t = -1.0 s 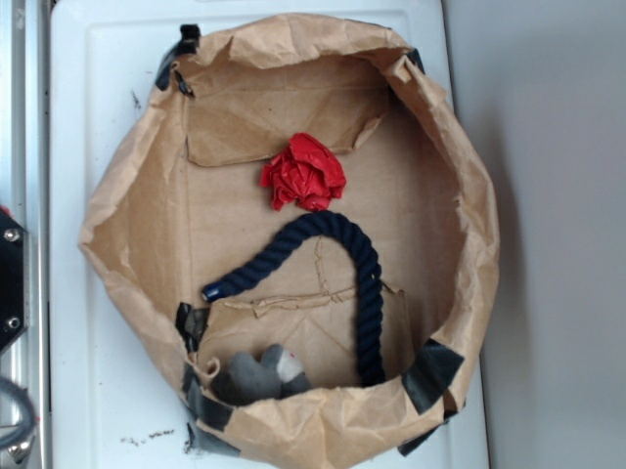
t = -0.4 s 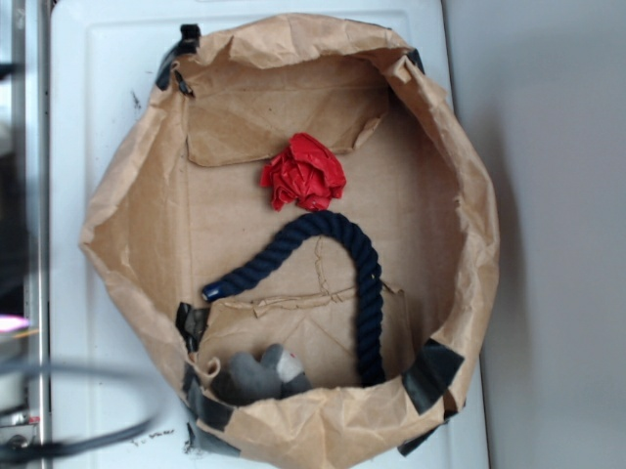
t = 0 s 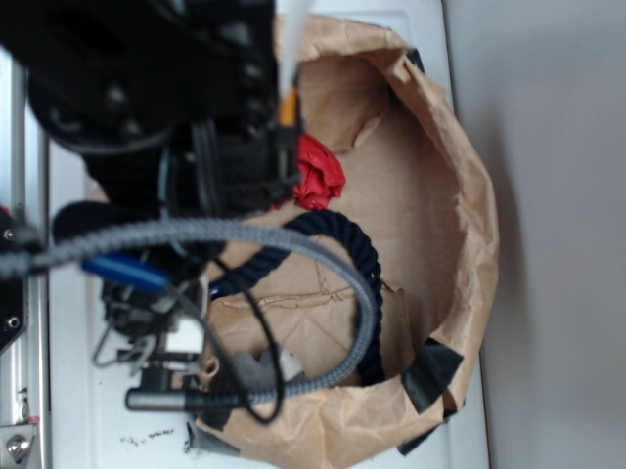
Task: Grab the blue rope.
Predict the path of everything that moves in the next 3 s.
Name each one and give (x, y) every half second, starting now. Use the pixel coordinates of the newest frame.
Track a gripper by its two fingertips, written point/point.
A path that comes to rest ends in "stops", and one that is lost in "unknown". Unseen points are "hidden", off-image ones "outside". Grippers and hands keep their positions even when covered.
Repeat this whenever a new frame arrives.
grey plush toy: (261, 377) (261, 377) (261, 377) (260, 378) (257, 379) (275, 363) (268, 373)
black robot gripper: (176, 200)/(262, 191) (199, 204)/(283, 199) (303, 225)/(379, 244) (336, 261)/(402, 275) (333, 296)/(389, 313) (364, 296)/(393, 304) (335, 274)/(358, 283)

